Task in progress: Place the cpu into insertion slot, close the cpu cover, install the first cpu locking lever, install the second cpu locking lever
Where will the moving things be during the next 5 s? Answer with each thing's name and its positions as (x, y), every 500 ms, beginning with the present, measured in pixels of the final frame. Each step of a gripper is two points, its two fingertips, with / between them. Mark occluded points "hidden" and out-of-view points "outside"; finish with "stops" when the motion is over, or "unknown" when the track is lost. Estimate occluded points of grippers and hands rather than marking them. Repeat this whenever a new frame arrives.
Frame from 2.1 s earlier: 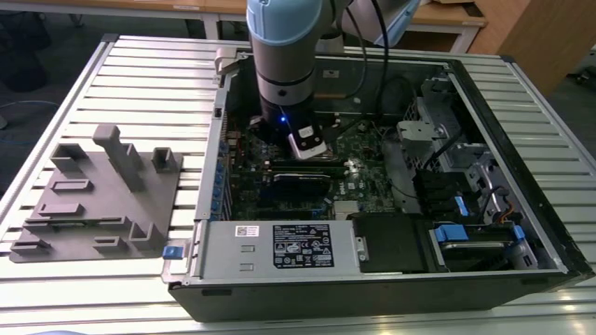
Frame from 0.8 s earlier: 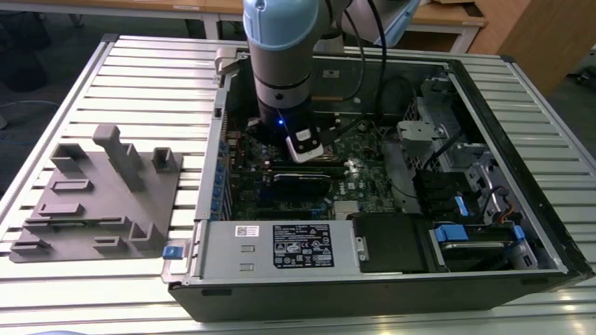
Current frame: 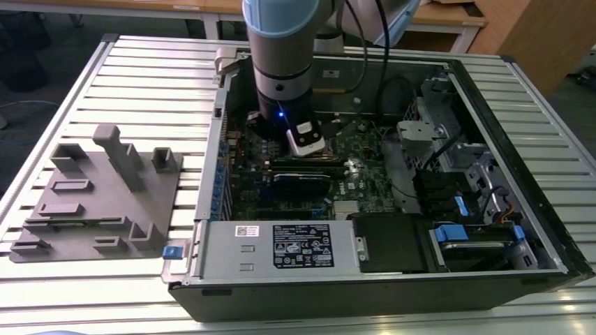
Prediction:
gripper: (287, 153)/(286, 153) (287, 149)/(287, 149) (287, 152)/(287, 152) (288, 153)/(288, 153) (295, 153)/(294, 153) (300, 152)/(299, 152) (302, 147)/(302, 147) (307, 144)/(306, 144) (312, 143)/(312, 143) stops

